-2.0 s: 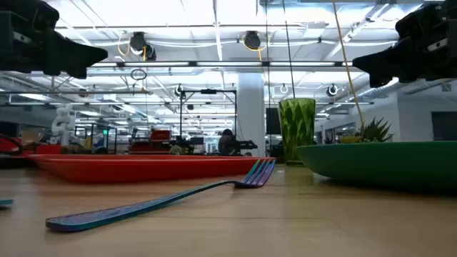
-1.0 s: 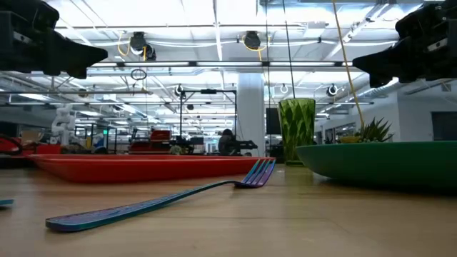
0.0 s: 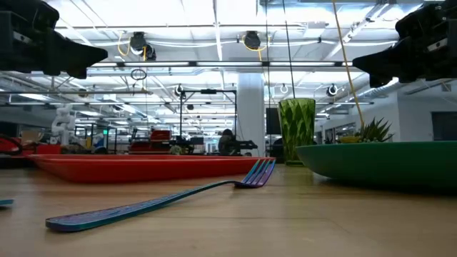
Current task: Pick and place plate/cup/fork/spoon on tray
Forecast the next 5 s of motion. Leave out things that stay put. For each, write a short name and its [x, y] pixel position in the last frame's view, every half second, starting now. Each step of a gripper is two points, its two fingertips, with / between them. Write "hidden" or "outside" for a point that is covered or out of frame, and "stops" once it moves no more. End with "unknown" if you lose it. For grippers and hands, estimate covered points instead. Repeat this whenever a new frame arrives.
robot's left gripper: [106, 54]/[105, 53] [106, 53]/[105, 53] [105, 32]/[104, 31] outside outside outside outside outside outside outside outside
robot's right gripper: [353, 71]/[353, 71] [353, 71]/[353, 71] [353, 71]/[353, 71] [353, 71]/[353, 71] [353, 71]/[353, 71] [355, 70]/[355, 70] [355, 70]/[355, 70] [354, 47]/[354, 47] outside [293, 5]/[293, 5] [296, 62]/[295, 63]

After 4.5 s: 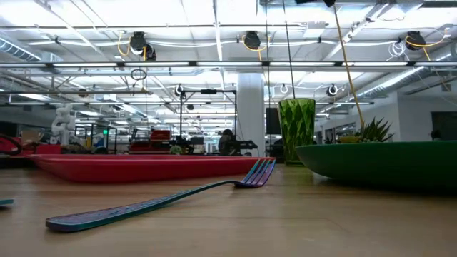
green textured cup: [297, 131] [297, 131] [297, 131] [297, 131] [281, 112] [266, 94] [255, 84] [245, 75] [239, 79] [242, 97] [247, 107]
robot's left gripper: outside outside [193, 5]/[193, 5] [193, 5]/[194, 4] [200, 8]/[200, 8] [200, 19]/[201, 18] [196, 28]/[197, 28] [193, 34]/[193, 33] stops
robot's right gripper: [293, 5]/[293, 5] [296, 62]/[295, 63] [302, 94]/[300, 94] [304, 102]/[302, 102] [297, 101]/[297, 101] [269, 71]/[269, 71] [255, 35]/[255, 35] [244, 38]/[244, 38] [244, 52]/[244, 53] [244, 73]/[244, 73] [251, 80]/[251, 80]

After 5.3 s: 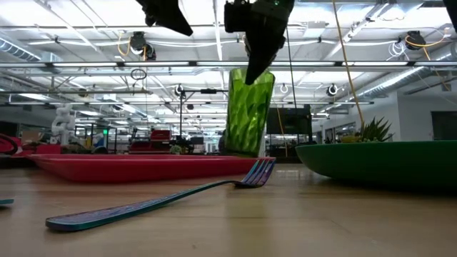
green textured cup: [248, 112] [253, 116] [244, 116] [243, 116] [240, 117] [246, 119] stops
robot's left gripper: [192, 34]/[193, 34] [192, 34]/[193, 34] [192, 34]/[193, 34] [192, 34]/[193, 34] [193, 34]/[193, 33] [193, 32]/[193, 32] [193, 32]/[194, 31] [193, 32]/[194, 31] [193, 32]/[194, 31] [195, 26]/[195, 25] outside
robot's right gripper: [250, 84]/[250, 84] [254, 86]/[254, 86] [255, 85]/[254, 87] [252, 83]/[252, 85] [252, 80]/[251, 82] [250, 81]/[250, 81] [247, 82]/[247, 82] [249, 82]/[249, 82] [246, 75]/[244, 75] [282, 24]/[279, 30] outside

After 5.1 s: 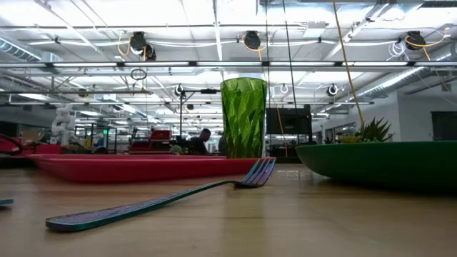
dark green plate: [403, 164] [403, 164] [403, 164] [406, 138] [408, 104] [374, 34] [325, 3] [286, 6] [248, 10] [209, 13] [199, 14]
robot's right gripper: outside outside outside outside outside outside outside outside [266, 1]/[266, 1] [255, 10]/[255, 10] [254, 8]/[254, 8]

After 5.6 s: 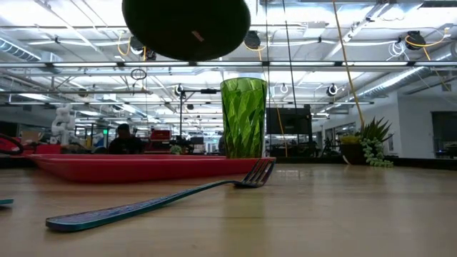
dark green plate: [186, 16] [165, 49] [147, 83] [143, 116] [146, 132] [150, 138] [154, 144] [157, 150] stops
robot's left gripper: outside [143, 18]/[143, 18] [138, 72]/[138, 72] [142, 108]/[142, 108] [145, 122]/[144, 122] [153, 137]/[153, 137] [148, 148]/[147, 149] [144, 151]/[141, 152] [151, 116]/[148, 115] [159, 74]/[157, 69] [215, 75]/[222, 68]

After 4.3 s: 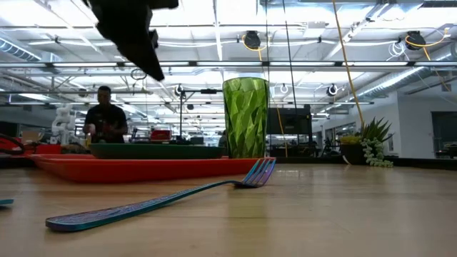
iridescent metal fork: [167, 198] [167, 198] [167, 198] [167, 198] [167, 198] [169, 196] [172, 193] [176, 191] [160, 130] [145, 70] [135, 44]
robot's left gripper: [163, 79]/[160, 75] [177, 79]/[177, 72] [250, 111]/[264, 105] [239, 130]/[253, 126] [227, 137]/[239, 135] [223, 156]/[236, 155] [230, 189]/[243, 191] [234, 188]/[236, 189] [223, 83]/[224, 83] [163, 43]/[164, 43] [157, 42]/[157, 42]

